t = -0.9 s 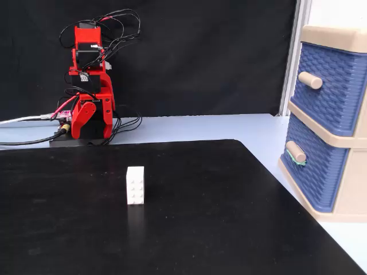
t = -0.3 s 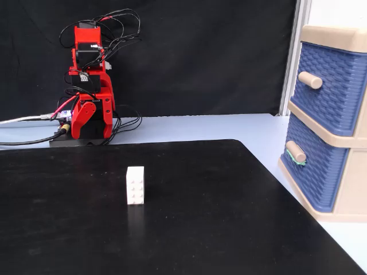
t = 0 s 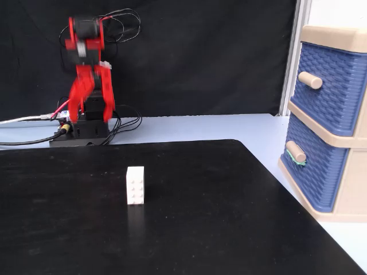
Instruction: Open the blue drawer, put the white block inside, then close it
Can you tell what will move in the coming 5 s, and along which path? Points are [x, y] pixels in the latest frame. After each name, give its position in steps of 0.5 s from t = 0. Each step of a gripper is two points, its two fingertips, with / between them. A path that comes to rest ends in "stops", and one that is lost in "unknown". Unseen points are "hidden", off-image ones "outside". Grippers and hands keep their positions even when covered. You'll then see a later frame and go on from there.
blue drawer with green-banded handle: [343, 162] [343, 162] [343, 162] [343, 162] [343, 162] [343, 162] [325, 160] [291, 158] stops
red robot gripper: [73, 122]/[106, 121] [150, 110]/[177, 96] [196, 146]/[209, 118] [246, 169]/[255, 139] [281, 177]/[289, 147] [299, 173]/[305, 148] [280, 167]/[284, 150] [232, 155]/[238, 142] [169, 137]/[194, 119] [133, 146]/[169, 138] [113, 163]/[154, 160]

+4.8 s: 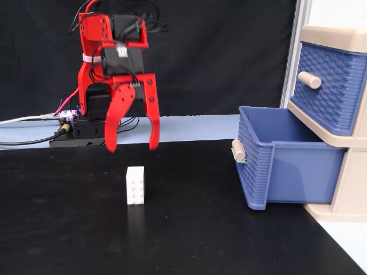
white toy block: [135, 185] [135, 185] [135, 186] [130, 176] [213, 95] [268, 93] hidden hidden hidden hidden hidden
blue drawer with green-banded handle: [291, 158] [291, 158] [291, 158] [291, 158] [291, 158] [291, 158] [291, 158] [296, 158] [318, 160] [343, 162] [343, 162]
red robot gripper: [112, 152]/[153, 149] [115, 180]/[156, 177] [120, 193]/[152, 190] [118, 186]/[142, 183] [206, 108]/[227, 96] [258, 92]/[278, 77] [212, 101]/[243, 91] [197, 126]/[233, 119] [237, 157]/[270, 146] [218, 148]/[255, 139] [129, 132]/[170, 132]

